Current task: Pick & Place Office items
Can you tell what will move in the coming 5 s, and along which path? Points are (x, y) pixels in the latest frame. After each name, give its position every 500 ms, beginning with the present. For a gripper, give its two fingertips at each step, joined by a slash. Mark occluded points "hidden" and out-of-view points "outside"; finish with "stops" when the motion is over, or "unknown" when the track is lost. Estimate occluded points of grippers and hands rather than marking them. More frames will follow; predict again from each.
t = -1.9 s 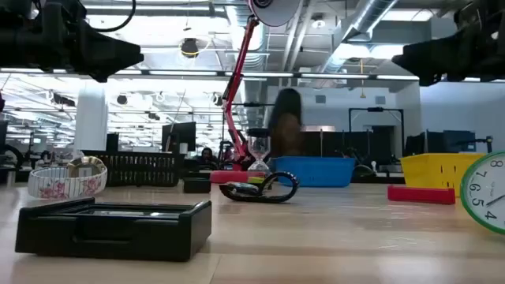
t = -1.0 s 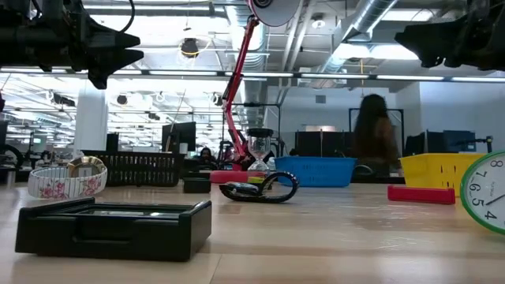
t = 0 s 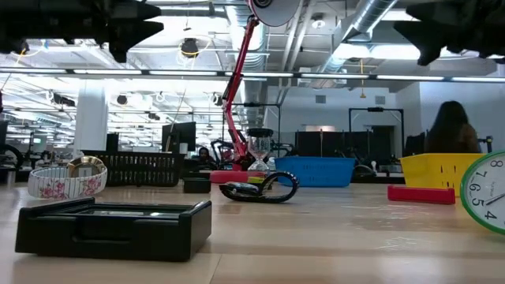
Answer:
red rectangular case: (421, 194) (421, 194) (421, 194) (421, 194) (421, 194) (421, 194) (424, 194) (428, 195) (428, 194) (430, 160) (432, 103)
robot's right gripper: (406, 10)/(394, 23) (390, 49)/(379, 66) (413, 150)/(404, 151) (450, 167)/(429, 162) (413, 160)/(405, 163) (404, 175)/(403, 178) (415, 209)/(410, 206) (418, 211)/(412, 207) (415, 210)/(411, 207) (401, 170)/(396, 169) (422, 111)/(416, 109)

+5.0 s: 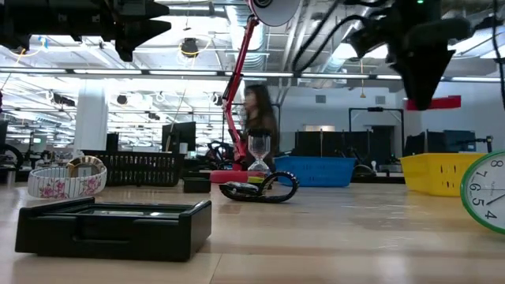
red rectangular case: (432, 103) hidden hidden (444, 186) stops
robot's left gripper: (171, 23)/(169, 10) (171, 23)/(169, 10) (171, 23)/(169, 10) (171, 23)/(169, 10) (171, 23)/(169, 10) (171, 18)/(168, 4) outside stops
robot's right gripper: (422, 111)/(416, 109) (441, 156)/(440, 153) (437, 179)/(440, 173) (442, 179)/(446, 172) (438, 139)/(438, 136) outside/(499, 98) outside outside outside outside outside

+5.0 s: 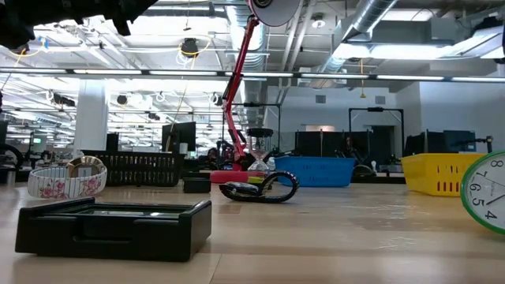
robot's left gripper: outside outside outside outside (184, 32)/(179, 16) outside outside outside outside stops

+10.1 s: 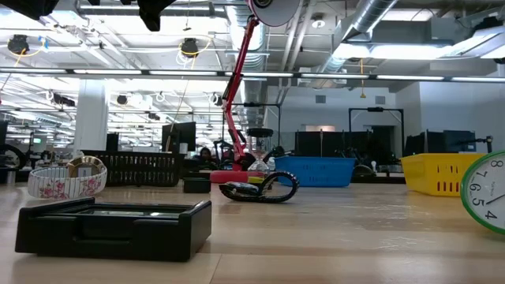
hourglass with black ends: hidden hidden (483, 4) (416, 96) (353, 115) (334, 129) (330, 148) (330, 156) stops
robot's right gripper: outside outside outside (426, 89)/(392, 90) (361, 112)/(346, 111) (341, 120)/(330, 119) (333, 141)/(323, 141) (337, 152)/(327, 151) (340, 152)/(329, 149) (353, 118)/(346, 119) outside/(343, 32)

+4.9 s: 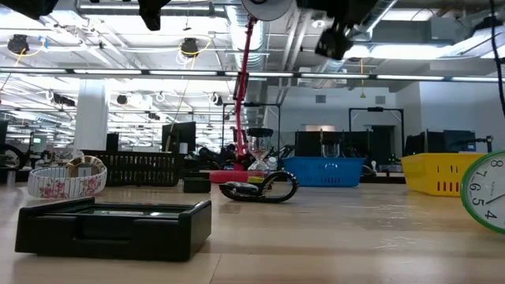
robot's left gripper: outside outside outside (210, 30)/(209, 9) (218, 43)/(219, 25) (227, 39)/(228, 26) (249, 18)/(248, 5) (275, 46)/(274, 34) (117, 127)/(117, 115) (53, 178)/(47, 178) (52, 198)/(47, 199)
robot's right gripper: (356, 23)/(339, 52) outside (420, 11)/(380, 33) (356, 70)/(341, 74) (325, 78)/(317, 82) (351, 51)/(335, 54) (338, 54)/(324, 61) (323, 89)/(311, 91) (327, 92)/(314, 93) (329, 94)/(316, 97) (335, 111)/(324, 113)

